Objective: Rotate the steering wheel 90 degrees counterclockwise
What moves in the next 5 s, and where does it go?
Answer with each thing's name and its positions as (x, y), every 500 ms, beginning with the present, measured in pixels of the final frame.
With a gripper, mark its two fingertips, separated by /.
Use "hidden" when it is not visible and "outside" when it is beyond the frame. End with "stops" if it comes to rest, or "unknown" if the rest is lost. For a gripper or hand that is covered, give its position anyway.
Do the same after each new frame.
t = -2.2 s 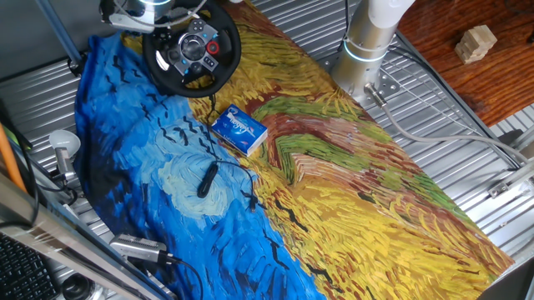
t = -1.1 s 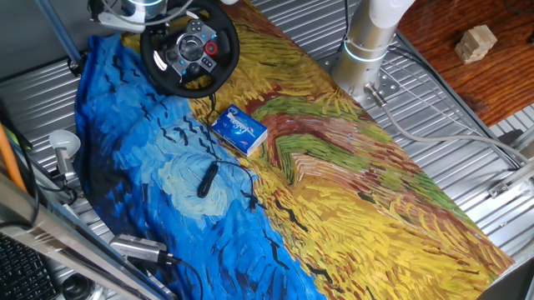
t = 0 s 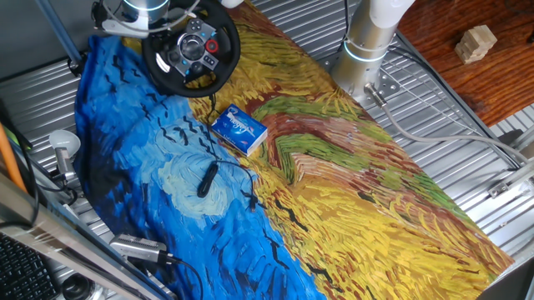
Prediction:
gripper: (152, 40)/(142, 39) (153, 42)/(143, 42) (153, 45)/(143, 45) (154, 47)/(144, 47) (154, 50)/(145, 51) (155, 54)/(146, 56) (156, 58)/(147, 61) (157, 62)/(149, 64) (159, 64)/(150, 67) (161, 67)/(153, 71) (162, 69)/(154, 74)

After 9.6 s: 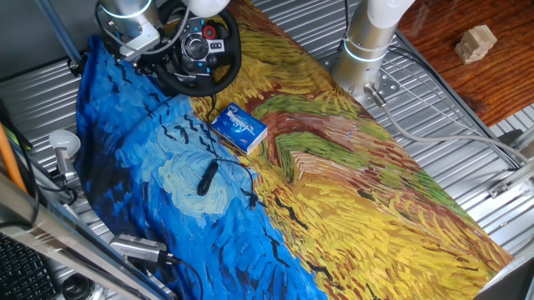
gripper: (164, 71)/(156, 76) (164, 71)/(156, 76) (164, 73)/(157, 78) (165, 75)/(158, 81) (166, 76)/(159, 82) (167, 80)/(160, 85) stops

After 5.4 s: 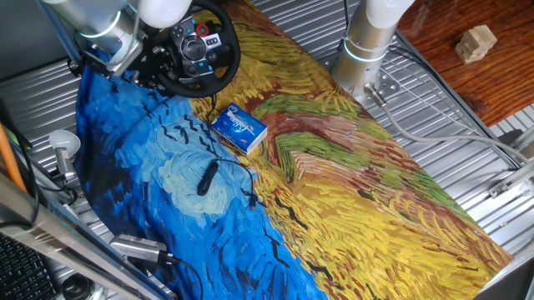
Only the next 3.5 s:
gripper: (168, 81)/(163, 88) (170, 83)/(165, 90) (171, 84)/(166, 91) (171, 84)/(166, 91) (171, 84)/(166, 92) (172, 82)/(164, 94) (172, 71)/(154, 96) (170, 69)/(148, 90)

